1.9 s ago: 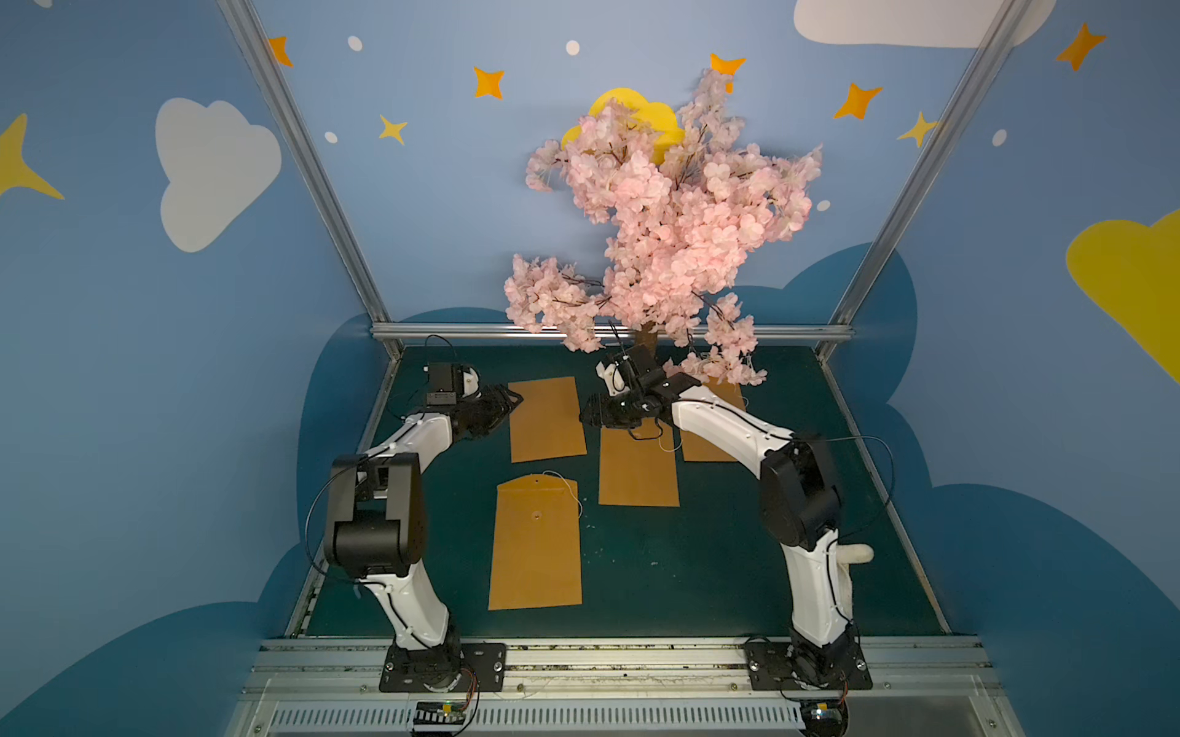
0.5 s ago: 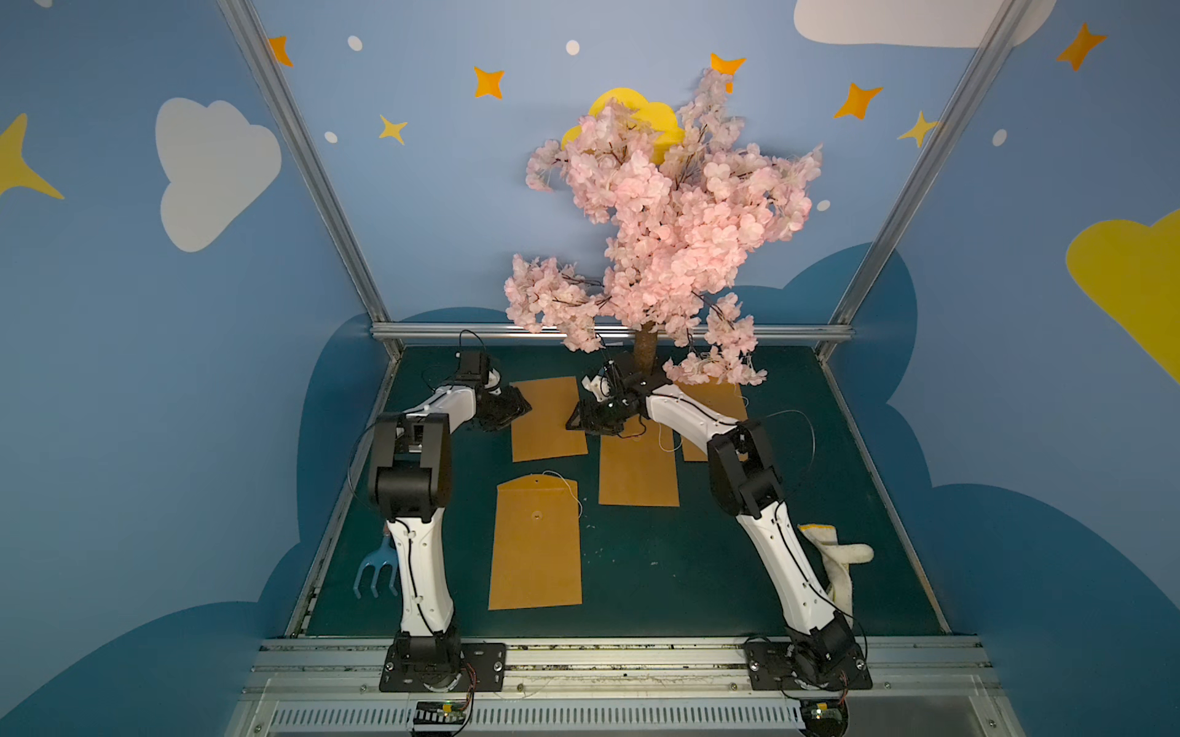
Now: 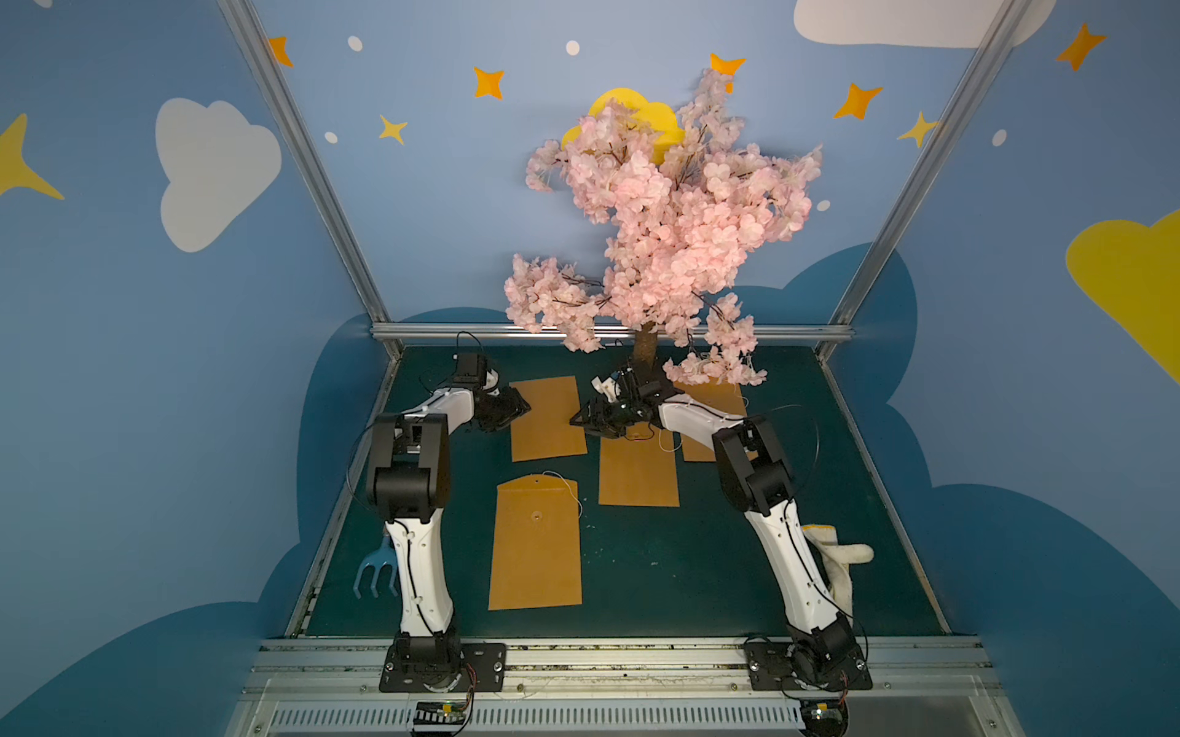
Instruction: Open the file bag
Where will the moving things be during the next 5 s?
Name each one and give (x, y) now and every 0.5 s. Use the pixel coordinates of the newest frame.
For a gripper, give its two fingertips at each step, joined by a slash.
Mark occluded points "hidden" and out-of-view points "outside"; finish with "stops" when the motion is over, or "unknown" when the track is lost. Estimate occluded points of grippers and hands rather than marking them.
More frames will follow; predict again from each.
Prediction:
brown string-tie file bag: (548, 418) (548, 418) (548, 418) (546, 415) (547, 410) (548, 393) (540, 402) (540, 415) (540, 412) (540, 408) (561, 407)
robot's left gripper: (511, 420)/(529, 409) (512, 420)/(528, 409) (514, 418)/(519, 413) (525, 421)/(529, 414) (540, 414)/(540, 414) (540, 400)/(540, 400) (536, 422)/(536, 422) (534, 430)/(534, 430) (534, 427)/(534, 427) (535, 429)/(535, 429) (520, 437)/(534, 425)
robot's right gripper: (569, 423)/(582, 430) (571, 423)/(580, 432) (571, 425)/(581, 434) (571, 424)/(581, 433) (571, 418)/(582, 427) (581, 404)/(592, 411) (595, 437)/(608, 440) (593, 442)/(605, 443) (587, 444)/(597, 445) (580, 437)/(582, 438) (586, 438)/(586, 438)

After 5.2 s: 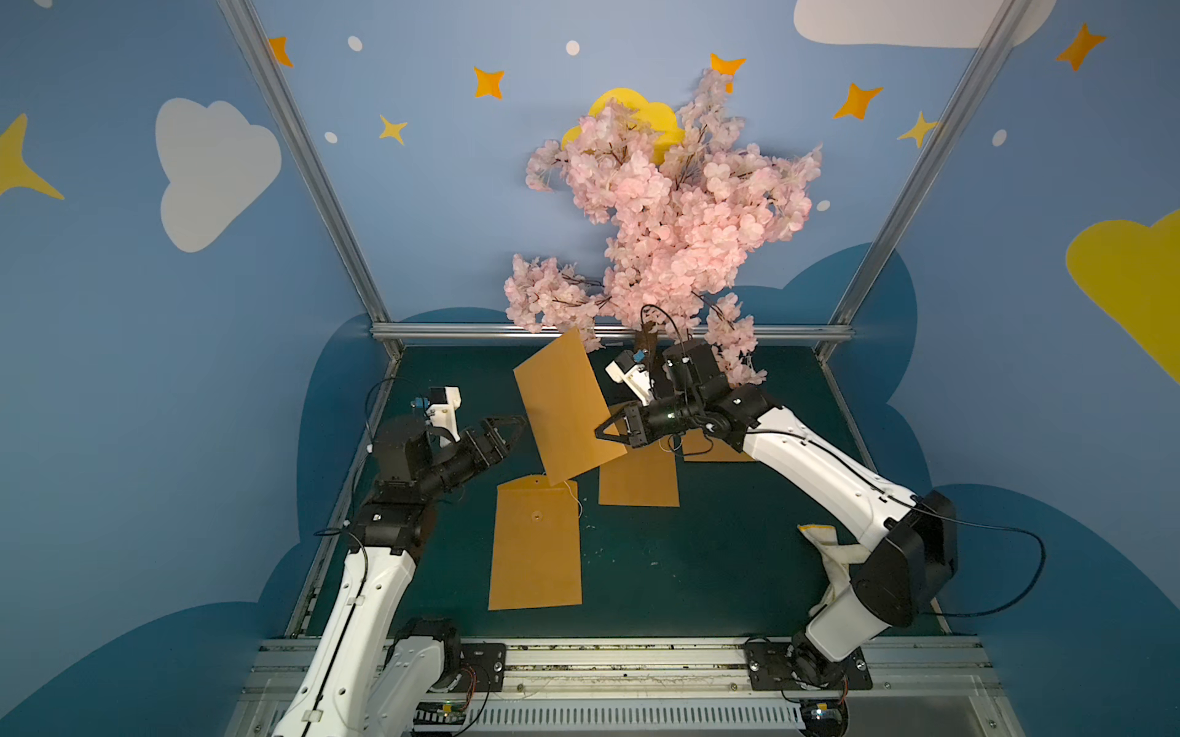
brown string-tie file bag: (572, 407) (570, 436) (573, 440) (575, 432) (572, 425) (566, 422) (601, 444) (605, 448) (601, 442) (596, 439) (590, 437)
robot's left gripper: (502, 435)/(523, 421) (520, 405)/(551, 395) (528, 394)/(558, 387) (537, 395)/(546, 392) (529, 383)/(529, 383) (527, 385)/(527, 385) (555, 401)/(555, 401) (559, 405)/(559, 405) (564, 407)/(566, 405) (569, 408)/(569, 408) (560, 404)/(560, 404)
robot's right gripper: (596, 434)/(596, 434) (593, 469)/(594, 469) (592, 464)/(593, 464) (593, 462)/(593, 461) (577, 481)/(600, 462) (612, 454)/(635, 442) (639, 416)/(658, 413) (628, 427)/(634, 427) (626, 423)/(626, 423) (623, 419)/(626, 419) (625, 434)/(632, 430)

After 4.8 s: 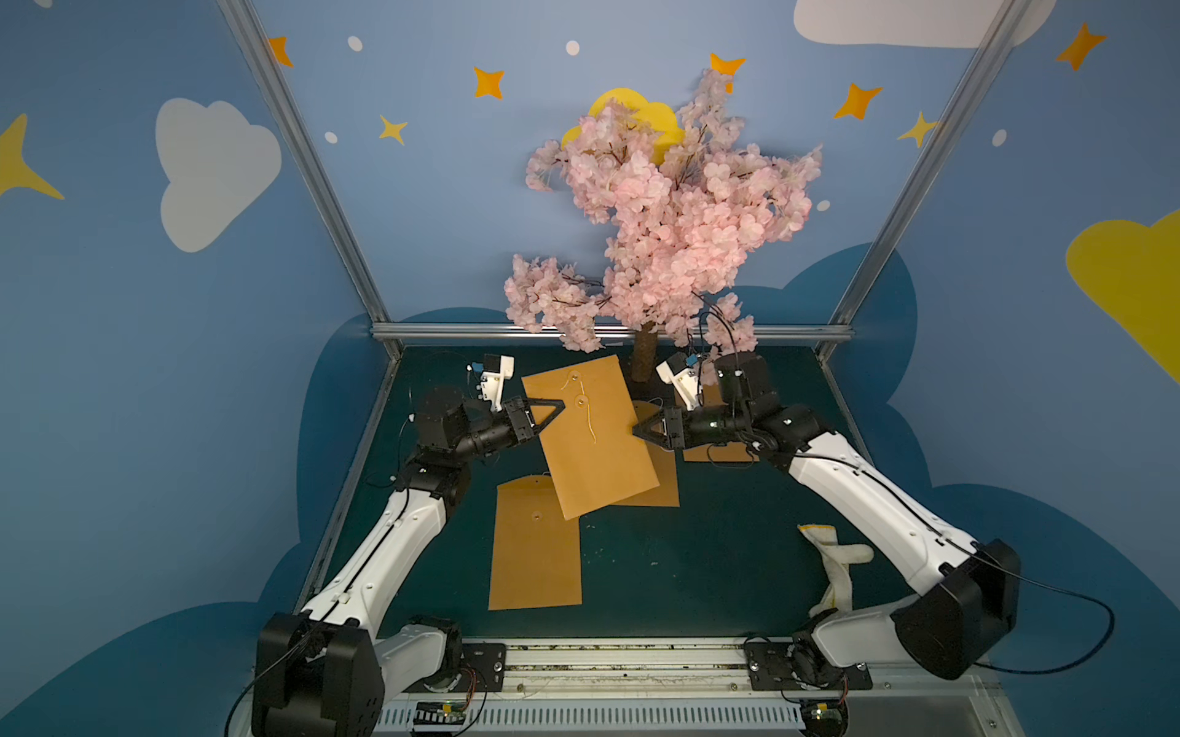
robot's left gripper: (562, 405)/(562, 405) (561, 406)/(561, 406) (563, 408)/(563, 408) (563, 408)/(563, 408) (565, 414)/(565, 414) (574, 437)/(574, 437) (569, 423)/(569, 423) (556, 398)/(556, 398) (556, 426)/(556, 426) stops
robot's right gripper: (634, 431)/(641, 430) (600, 439)/(608, 435) (585, 440)/(594, 434) (587, 441)/(587, 441) (624, 421)/(625, 420) (607, 398)/(607, 398) (574, 421)/(574, 421) (613, 443)/(613, 443) (636, 403)/(636, 403) (605, 450)/(611, 446) (600, 458)/(609, 452)

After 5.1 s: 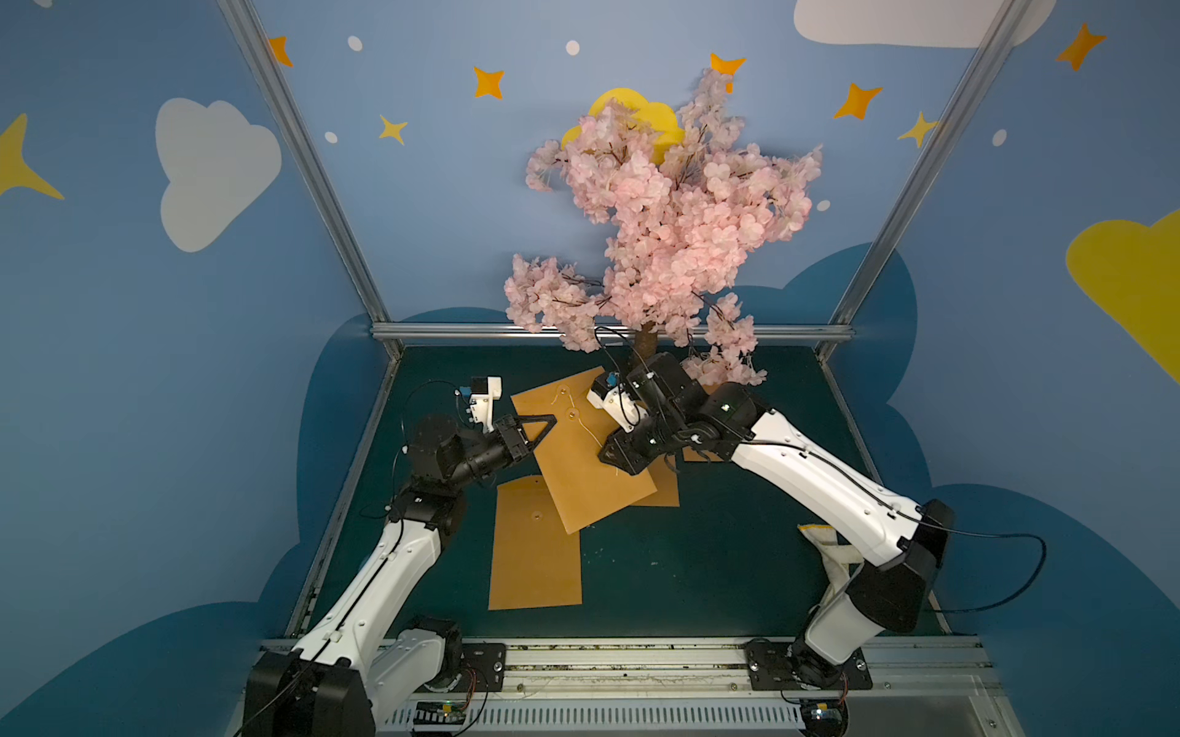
brown string-tie file bag: (584, 448) (583, 446) (586, 455) (592, 469) (592, 465) (586, 451) (578, 442) (580, 465) (583, 480) (586, 458) (582, 428)
robot's left gripper: (554, 419)/(554, 419) (555, 417)/(555, 416) (556, 425)/(556, 425) (562, 437)/(563, 437) (565, 437)/(565, 437) (552, 417)/(552, 417) (544, 406)/(544, 406) (546, 438)/(546, 437) (552, 451)/(552, 451) (555, 430)/(556, 430) (551, 395)/(551, 395)
robot's right gripper: (600, 459)/(608, 452) (606, 460)/(606, 460) (626, 411)/(626, 411) (587, 396)/(588, 396) (546, 415)/(546, 415) (564, 442)/(564, 442) (630, 420)/(630, 419) (632, 376)/(632, 376) (598, 375)/(598, 375) (562, 408)/(562, 408) (599, 440)/(599, 440)

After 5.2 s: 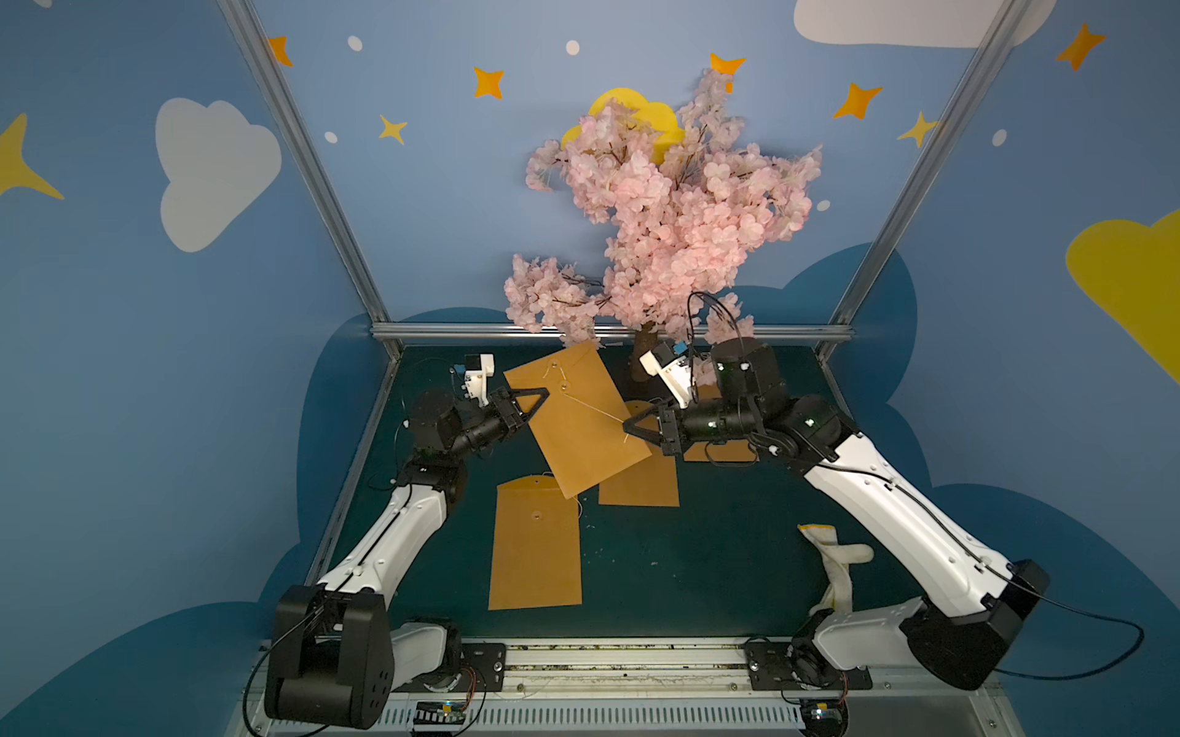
brown string-tie file bag: (579, 418) (568, 411) (568, 416) (590, 462) (595, 464) stops
robot's left gripper: (546, 392)/(546, 392) (536, 387)/(536, 387) (534, 392)/(534, 392) (563, 427)/(563, 427) (582, 435)/(582, 435) (585, 434)/(585, 434) (581, 435)/(584, 434) (572, 428)/(576, 428) (563, 421)/(569, 420) (558, 413)/(565, 410) (557, 408)/(561, 406)
robot's right gripper: (625, 427)/(625, 427) (644, 429)/(644, 429) (654, 419)/(655, 419) (654, 414)/(666, 410) (641, 426)/(655, 423) (633, 429)/(639, 428) (632, 425)/(632, 425) (632, 426)/(632, 426) (630, 429)/(630, 429) stops

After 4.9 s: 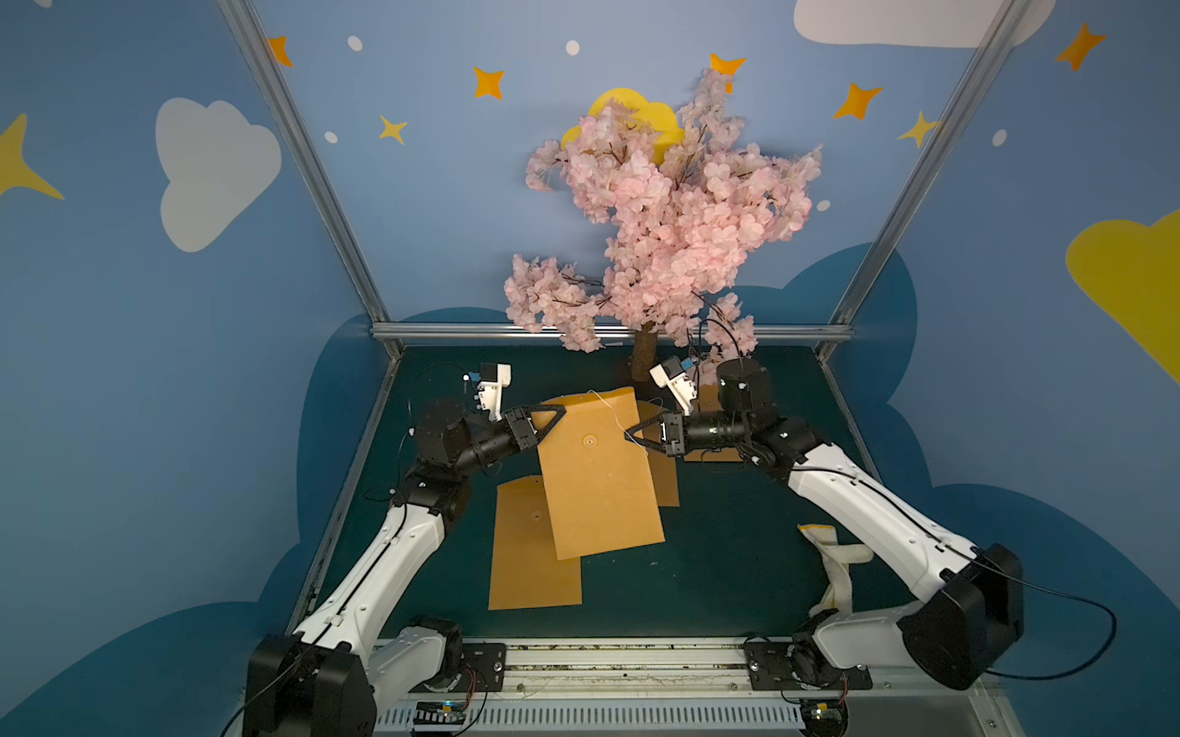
brown string-tie file bag: (599, 472) (596, 473) (596, 477) (596, 481) (596, 482) (597, 484) (596, 482) (597, 477) (600, 478) (623, 492) (669, 505)
robot's right gripper: (626, 436)/(626, 436) (623, 439)/(623, 439) (620, 438)/(625, 437) (615, 425)/(620, 425) (607, 412)/(612, 412) (605, 408)/(606, 408) (604, 408)/(609, 408) (618, 441)/(623, 441) (617, 445)/(617, 445) (636, 461)/(636, 461) (709, 477)/(709, 477)

